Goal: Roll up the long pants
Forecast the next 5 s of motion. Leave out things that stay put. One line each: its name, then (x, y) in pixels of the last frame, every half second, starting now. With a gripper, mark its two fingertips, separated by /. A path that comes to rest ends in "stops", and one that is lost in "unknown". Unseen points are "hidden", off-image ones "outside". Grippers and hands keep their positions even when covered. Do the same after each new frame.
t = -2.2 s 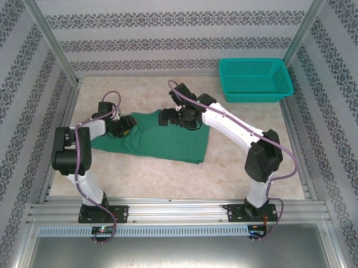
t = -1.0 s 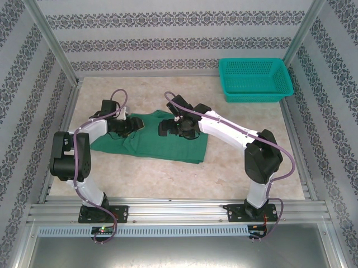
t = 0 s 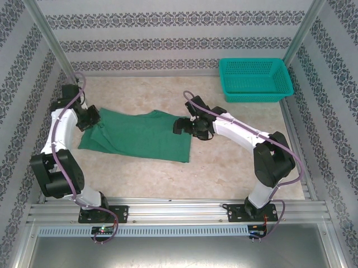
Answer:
green long pants: (136, 136) (134, 135) (133, 135) (148, 135) (173, 134) (176, 133) (176, 132) (176, 132) (176, 132) (176, 132) (178, 127)
robot's left gripper: (97, 122)/(97, 122) (82, 112)/(87, 110) (86, 124)/(93, 120) (114, 139)/(119, 137) (161, 114)/(164, 113) (135, 95)/(156, 94) (139, 152)/(159, 162) (159, 164)/(168, 182) (162, 165)/(169, 183) (165, 173)/(168, 180) (174, 165)/(176, 166)
robot's right gripper: (177, 131)/(195, 135) (180, 131)/(197, 135) (176, 132)/(192, 136) (184, 135)/(184, 135) (183, 171)/(183, 171) (191, 156)/(212, 152) (205, 166)/(226, 164) (213, 160)/(233, 163) (214, 159)/(234, 163) (211, 158)/(230, 162) (212, 158)/(227, 160)

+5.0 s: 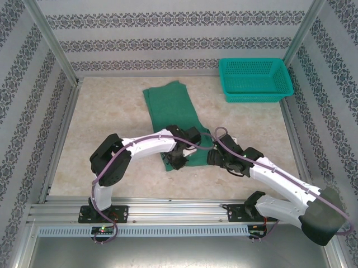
green long pants: (178, 127) (181, 133) (181, 136) (178, 133) stops
robot's left gripper: (174, 165)/(175, 166) (184, 172)/(186, 174) (187, 168)/(189, 168) (181, 160)/(183, 159) (176, 165)/(178, 165) (167, 152)/(173, 153) (170, 155)/(175, 159) (168, 157)/(174, 168) (170, 158)/(174, 171) (173, 164)/(177, 176) (173, 167)/(174, 169)
robot's right gripper: (212, 158)/(227, 160) (210, 153)/(221, 155) (206, 155)/(219, 157) (199, 155)/(216, 159) (201, 157)/(211, 160) (198, 153)/(206, 155) (194, 146)/(202, 148) (193, 145)/(201, 148) (192, 146)/(200, 148) (191, 145)/(199, 148) (191, 142)/(199, 145)

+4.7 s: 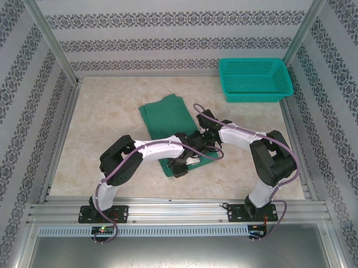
green long pants: (178, 136) (178, 141) (177, 148) (174, 145) (171, 144) (169, 144) (168, 142) (168, 141) (168, 139) (168, 135) (173, 139)
robot's left gripper: (172, 165)/(176, 175) (177, 174)/(178, 176) (183, 171)/(185, 170) (175, 167)/(177, 166) (171, 163)/(176, 161) (173, 163)/(179, 170) (162, 160)/(168, 165) (166, 157)/(172, 167) (173, 156)/(177, 168) (178, 157)/(178, 157) (184, 162)/(184, 163)
robot's right gripper: (191, 145)/(199, 147) (193, 140)/(205, 143) (207, 128)/(217, 132) (204, 140)/(204, 140) (194, 152)/(194, 152) (189, 151)/(190, 151) (188, 150)/(188, 150) (188, 151)/(188, 151) (188, 150)/(188, 150) (191, 140)/(191, 140) (196, 141)/(198, 142)

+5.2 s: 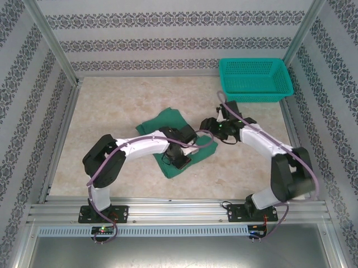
green long pants: (176, 143) (171, 149) (165, 150) (159, 152) (155, 150) (154, 150) (154, 150) (154, 150) (154, 150) (154, 149) (169, 150)
robot's left gripper: (181, 166)/(182, 166) (184, 157)/(184, 157) (178, 156)/(179, 156) (166, 160)/(167, 160) (147, 157)/(152, 156) (159, 156)/(165, 160) (171, 156)/(178, 164) (157, 163)/(165, 172) (156, 167)/(165, 178) (157, 170)/(158, 170) (169, 168)/(171, 170)
robot's right gripper: (201, 129)/(210, 133) (205, 134)/(214, 138) (199, 140)/(199, 140) (179, 144)/(180, 144) (170, 148)/(170, 148) (169, 148)/(169, 149) (169, 149)/(170, 149) (169, 149)/(170, 149) (169, 149)/(170, 149) (169, 146)/(169, 146) (195, 133)/(200, 135)

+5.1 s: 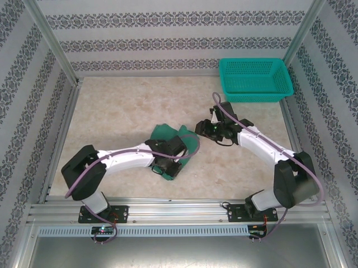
green long pants: (173, 151) (173, 152) (172, 157) (169, 162) (175, 161) (176, 164) (175, 164) (174, 162) (173, 161) (173, 160) (176, 161)
robot's left gripper: (173, 170)/(176, 172) (183, 165)/(185, 164) (181, 169)/(182, 168) (177, 171)/(177, 170) (166, 146)/(171, 147) (178, 166)/(186, 173) (173, 169)/(184, 178) (172, 171)/(188, 183) (177, 178)/(179, 180) (171, 176)/(175, 180) (168, 180)/(172, 183)
robot's right gripper: (196, 131)/(203, 134) (191, 140)/(202, 144) (181, 144)/(192, 146) (174, 150)/(181, 151) (189, 151)/(192, 152) (192, 157)/(196, 158) (192, 157)/(196, 158) (192, 156)/(196, 157) (191, 153)/(195, 154) (186, 148)/(202, 152) (198, 133)/(215, 141)

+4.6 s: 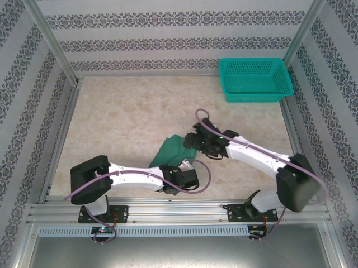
green long pants: (173, 160) (176, 161) (170, 161) (166, 160) (164, 158) (164, 156) (176, 142) (214, 102) (252, 61) (249, 82) (249, 84)
robot's left gripper: (171, 176)/(174, 180) (167, 178)/(171, 182) (167, 178)/(170, 178) (162, 176)/(165, 175) (167, 175)/(170, 173) (155, 169)/(162, 167) (146, 141)/(156, 141) (155, 145)/(161, 146) (164, 142)/(168, 142) (163, 139)/(168, 139) (151, 126)/(155, 126)
robot's right gripper: (189, 143)/(207, 149) (197, 134)/(214, 142) (177, 142)/(195, 147) (167, 160)/(184, 163) (159, 162)/(175, 164) (161, 160)/(165, 161) (177, 144)/(182, 145) (210, 67)/(214, 70) (252, 61)/(254, 65) (253, 70)/(255, 85) (250, 64)/(261, 79)

